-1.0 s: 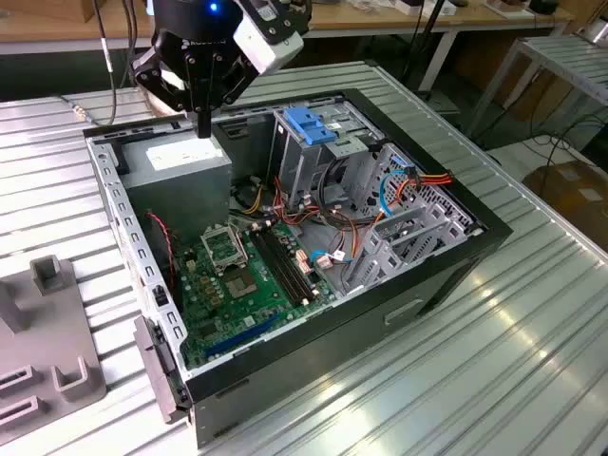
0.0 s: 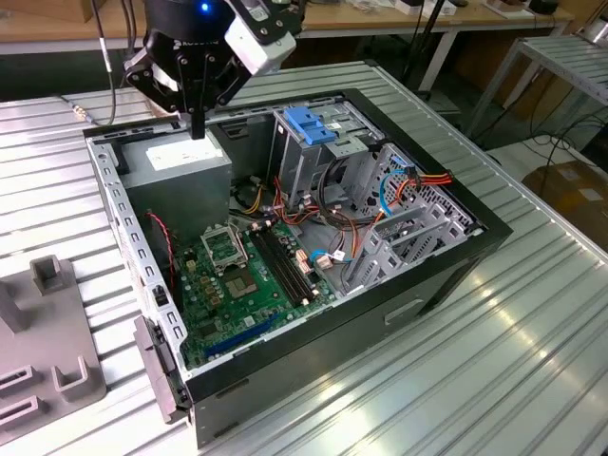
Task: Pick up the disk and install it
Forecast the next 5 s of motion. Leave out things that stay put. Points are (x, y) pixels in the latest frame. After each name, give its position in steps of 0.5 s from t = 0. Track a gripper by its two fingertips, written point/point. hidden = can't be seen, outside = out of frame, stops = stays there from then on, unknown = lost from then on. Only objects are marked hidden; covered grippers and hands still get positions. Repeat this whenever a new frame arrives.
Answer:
gripper: (200, 139)/(200, 139) (197, 139)/(197, 139) (193, 140)/(193, 140) (189, 141)/(189, 141) (184, 142)/(183, 142) (178, 143)/(178, 143) (174, 144)/(174, 144) (168, 146)/(168, 146) (162, 147)/(162, 147) (157, 148)/(157, 148) (153, 149)/(152, 149)

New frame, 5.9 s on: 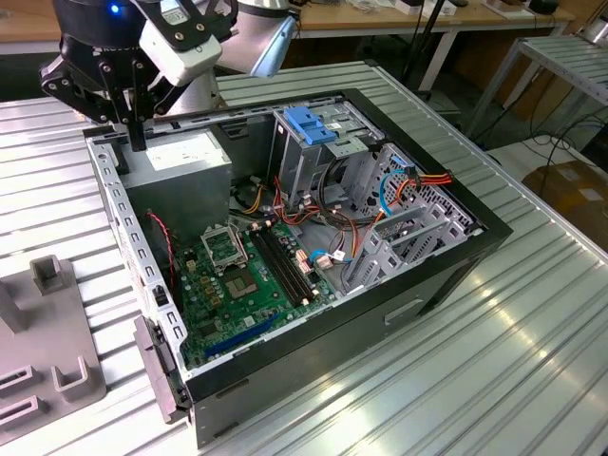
gripper: (143, 151)/(143, 151) (137, 152)/(137, 152) (131, 153)/(131, 153) (125, 154)/(125, 154) (118, 155)/(118, 155) (111, 157)/(110, 157) (103, 158)/(103, 158) (92, 160)/(92, 160) (81, 162)/(81, 162) (68, 164)/(68, 164) (52, 165)/(51, 165)

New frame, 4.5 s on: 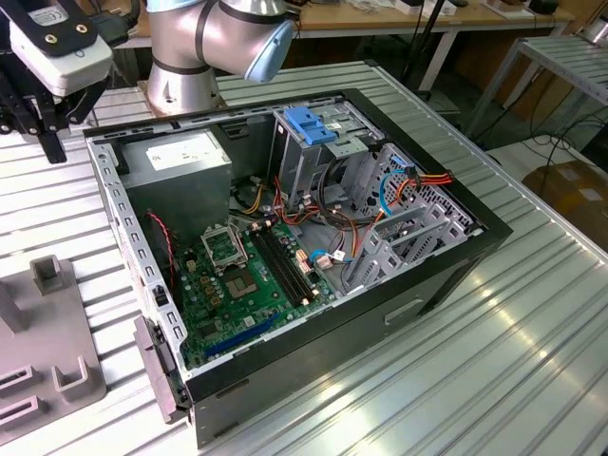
gripper: (68, 164)/(68, 164) (52, 165)/(51, 165) (30, 168)/(30, 168) (13, 167)/(13, 167) (11, 167)/(11, 167) (9, 167)/(9, 167) (1, 169)/(0, 169) outside outside outside outside

